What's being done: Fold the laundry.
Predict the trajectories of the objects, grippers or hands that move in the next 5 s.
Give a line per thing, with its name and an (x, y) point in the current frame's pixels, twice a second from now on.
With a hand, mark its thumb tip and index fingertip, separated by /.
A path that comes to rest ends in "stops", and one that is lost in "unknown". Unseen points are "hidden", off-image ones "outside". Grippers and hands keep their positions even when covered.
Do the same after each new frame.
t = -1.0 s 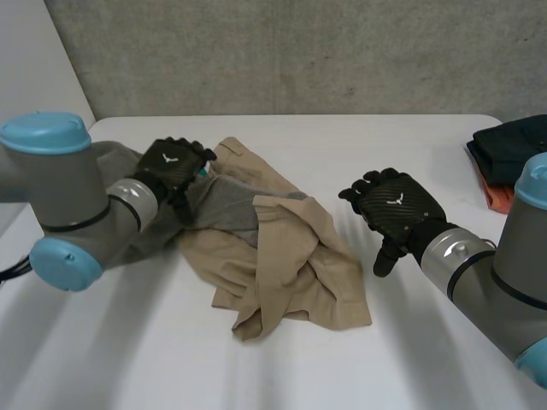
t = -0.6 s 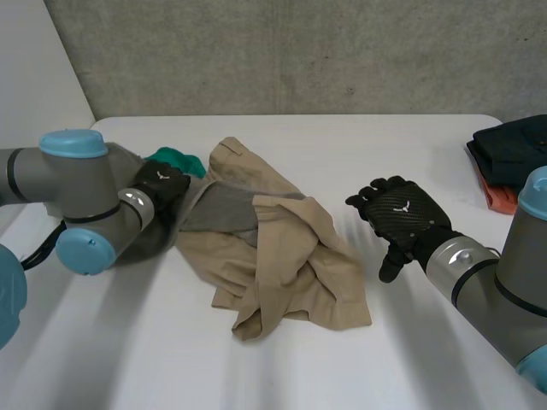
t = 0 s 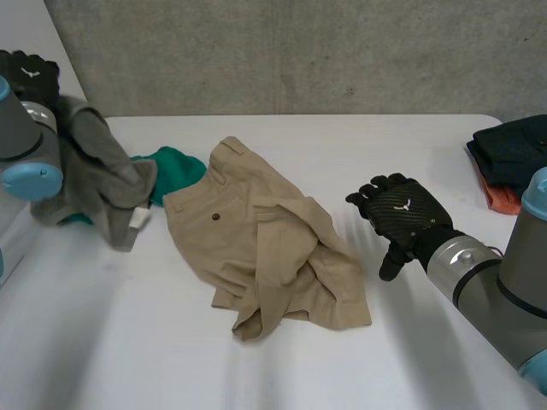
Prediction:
gray towel: (92, 175) (87, 186) stops
tan shorts: (267, 243) (267, 243) (268, 244) (214, 149) (237, 229) (268, 217) (306, 144) (315, 131) (305, 156) (296, 182) (294, 200)
left black-gloved robot hand: (58, 107)/(58, 75) (159, 243)/(203, 181) (188, 253)/(223, 222) outside (242, 255)/(293, 181) outside outside outside outside (200, 254)/(215, 186) (195, 257)/(207, 220)
right black-gloved robot hand: (385, 277)/(347, 198) (376, 296)/(332, 213) (379, 306)/(337, 225) (397, 284)/(361, 201) (384, 266)/(338, 193) (403, 200)/(366, 143) (442, 100)/(428, 64) (444, 97)/(438, 69) (423, 158)/(414, 130) (402, 219)/(390, 191) (398, 255)/(384, 228)

